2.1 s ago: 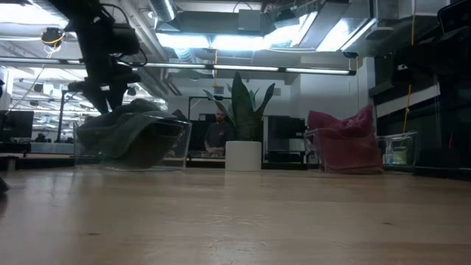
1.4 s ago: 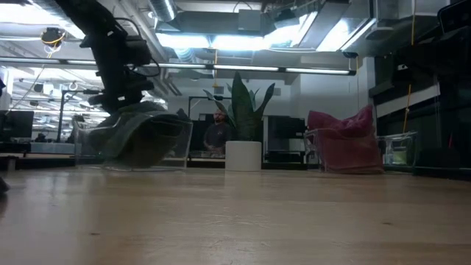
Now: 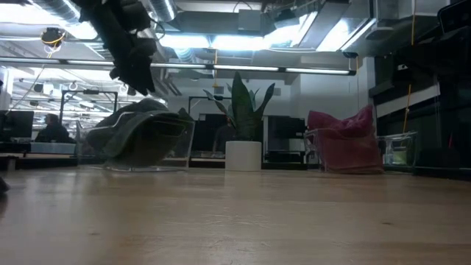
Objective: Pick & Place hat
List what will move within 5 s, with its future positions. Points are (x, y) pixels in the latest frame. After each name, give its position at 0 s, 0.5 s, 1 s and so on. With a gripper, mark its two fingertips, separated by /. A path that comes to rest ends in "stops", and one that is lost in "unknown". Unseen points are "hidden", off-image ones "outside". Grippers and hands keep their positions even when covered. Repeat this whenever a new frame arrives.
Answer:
dark green baseball cap: (134, 132) (135, 133) (135, 134) (139, 120) (139, 112) (138, 119) (139, 126) (139, 128) (140, 130) stops
robot's left gripper: (146, 94)/(153, 91) (147, 109)/(154, 105) (151, 108)/(152, 107) (156, 86)/(156, 86) (154, 65)/(154, 65) (155, 79)/(155, 79) (152, 90)/(152, 90) (161, 96)/(158, 99) (158, 74)/(156, 83) (144, 99)/(147, 102) (147, 123)/(150, 127)

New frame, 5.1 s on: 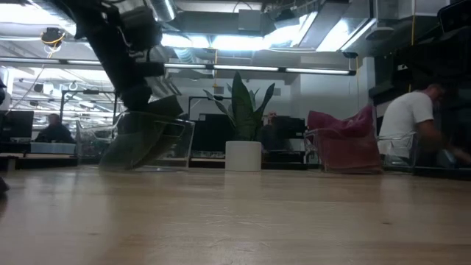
dark green baseball cap: (0, 184) (0, 184) (0, 184) (0, 184) (0, 184) (0, 184) (0, 181) (9, 160) (83, 116) (128, 106) (127, 123)
robot's left gripper: (148, 118)/(151, 122) (153, 70)/(155, 68) (86, 46)/(62, 30) outside outside outside outside outside (111, 94)/(108, 95) (173, 47)/(172, 49) (141, 83)/(140, 84)

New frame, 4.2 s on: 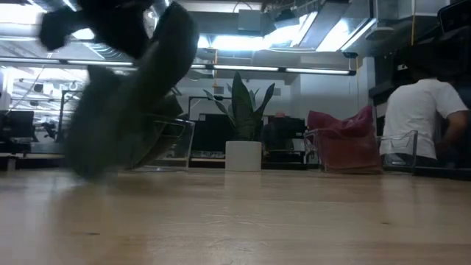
dark green baseball cap: (128, 96) (127, 113) (127, 130) (119, 148) (113, 159) (113, 160) (113, 160) (117, 166) (128, 170) (104, 171) (82, 148)
robot's left gripper: (156, 63)/(154, 64) (162, 65)/(161, 67) (118, 90)/(113, 91) (86, 101)/(55, 95) (101, 39)/outside (131, 56)/(122, 13) (127, 118)/(127, 100) (129, 172)/(131, 173) (147, 183)/(145, 186) (109, 184)/(107, 184) (97, 86)/(95, 87)

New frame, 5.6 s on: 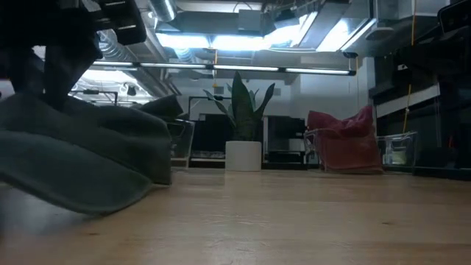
dark green baseball cap: (74, 151) (78, 158) (78, 158) (78, 158) (78, 162) (75, 166) (81, 163) (90, 155) (84, 153) (78, 157) (77, 160)
robot's left gripper: (54, 107)/(36, 110) (136, 63)/(100, 63) (99, 67)/(110, 44) (55, 121)/(76, 106) (62, 157)/(89, 148) (55, 184)/(74, 184) (67, 182)/(67, 182) (100, 116)/(100, 115) (84, 122)/(85, 122) (65, 132)/(72, 129) (69, 134)/(81, 128)

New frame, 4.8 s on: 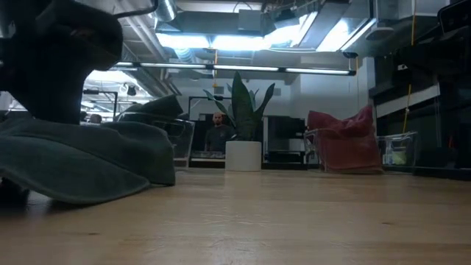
dark green baseball cap: (77, 160) (77, 160) (78, 163) (79, 166) (85, 163) (104, 140) (123, 108) (137, 76) (151, 44) (134, 60) (151, 59)
robot's left gripper: (68, 139)/(76, 135) (56, 139)/(78, 132) (57, 166)/(85, 162) (62, 185)/(79, 184) (75, 178)/(75, 177) (111, 117)/(112, 116) (144, 56)/(144, 56) (157, 28)/(158, 28) (147, 24)/(147, 24) (129, 41)/(129, 41) (145, 43)/(145, 43)

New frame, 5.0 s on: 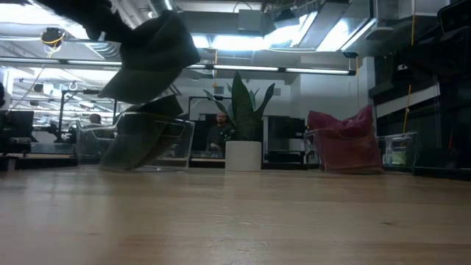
dark green baseball cap: (151, 59) (155, 69) (147, 78) (150, 79) (146, 87) (139, 105) (136, 111) (137, 114) (139, 115) (140, 112) (140, 111)
robot's left gripper: (145, 43)/(145, 43) (149, 54)/(150, 54) (138, 62)/(138, 62) (143, 59)/(143, 60) (135, 76)/(135, 76) (130, 95)/(130, 95) (123, 104)/(123, 104) (123, 109)/(124, 109) (123, 107)/(126, 108) (123, 74)/(132, 75) (130, 70)/(137, 65)

